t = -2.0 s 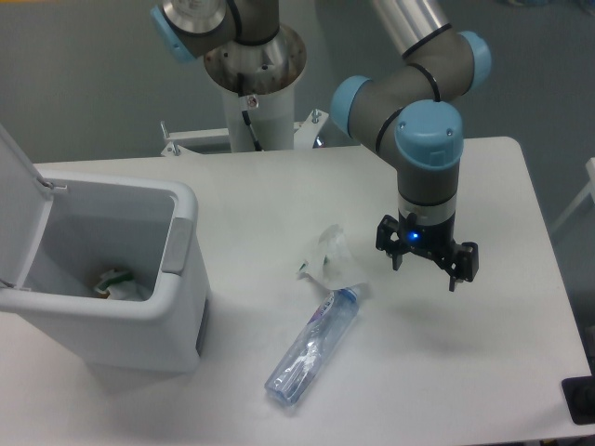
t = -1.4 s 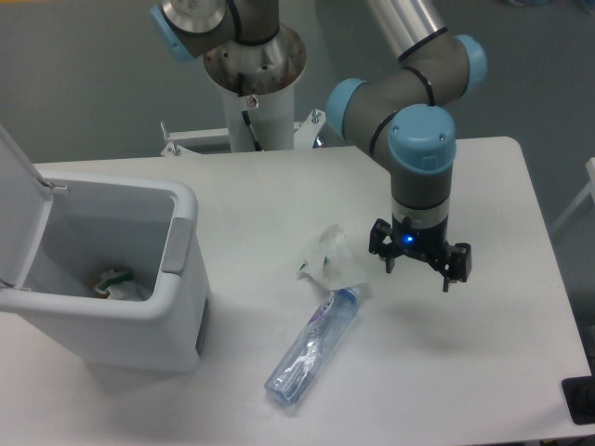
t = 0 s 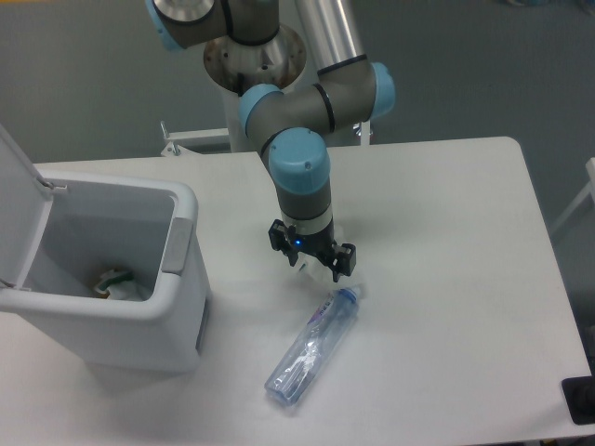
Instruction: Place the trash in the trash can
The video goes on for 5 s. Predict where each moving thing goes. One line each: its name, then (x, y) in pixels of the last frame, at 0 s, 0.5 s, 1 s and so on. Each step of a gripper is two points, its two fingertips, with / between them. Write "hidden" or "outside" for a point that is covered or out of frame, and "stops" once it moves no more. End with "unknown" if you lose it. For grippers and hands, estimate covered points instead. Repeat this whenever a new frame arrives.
crumpled white wrapper: (331, 261) (338, 263) (345, 279) (353, 296) (286, 272) (127, 234) (127, 271) (134, 286) stops
gripper: (337, 277)/(295, 262) (332, 272)/(332, 272) (350, 277)/(350, 277) (341, 288)/(341, 288) (279, 245)/(279, 245) (87, 198)/(87, 198) (105, 211)/(31, 171) (193, 224)/(118, 193) (363, 271)/(292, 251) (418, 301)/(357, 278) (447, 290)/(392, 270)

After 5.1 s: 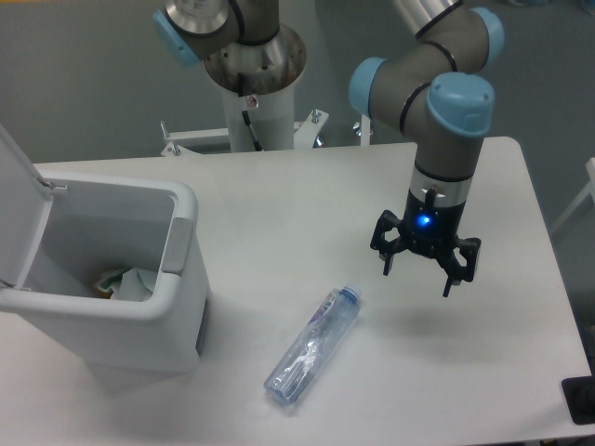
clear plastic bottle: (313, 347) (313, 347) (313, 347) (313, 347) (313, 347) (313, 347) (313, 346) (319, 347) (328, 354) (302, 338) (247, 301)
gripper: (446, 291)/(391, 271) (410, 315)/(357, 295) (343, 356)/(289, 337) (312, 373)/(261, 351) (311, 390)/(262, 368) (314, 395)/(267, 373) (306, 394)/(278, 380) (310, 390)/(296, 384) (320, 394)/(310, 390) (308, 386)/(295, 382) (238, 335)/(222, 328)

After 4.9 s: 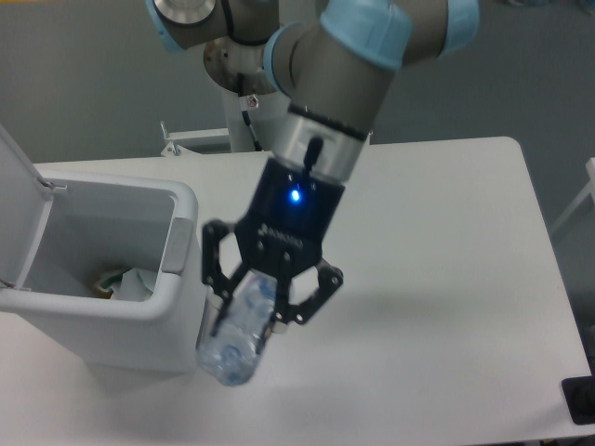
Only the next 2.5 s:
clear plastic bottle: (256, 305) (169, 273) (84, 255) (99, 259) (127, 261) (149, 262)
gripper: (245, 343)/(229, 336) (163, 280)/(145, 270) (54, 260)/(38, 247) (88, 278)/(23, 220) (232, 307)/(162, 260) (416, 340)/(346, 318)

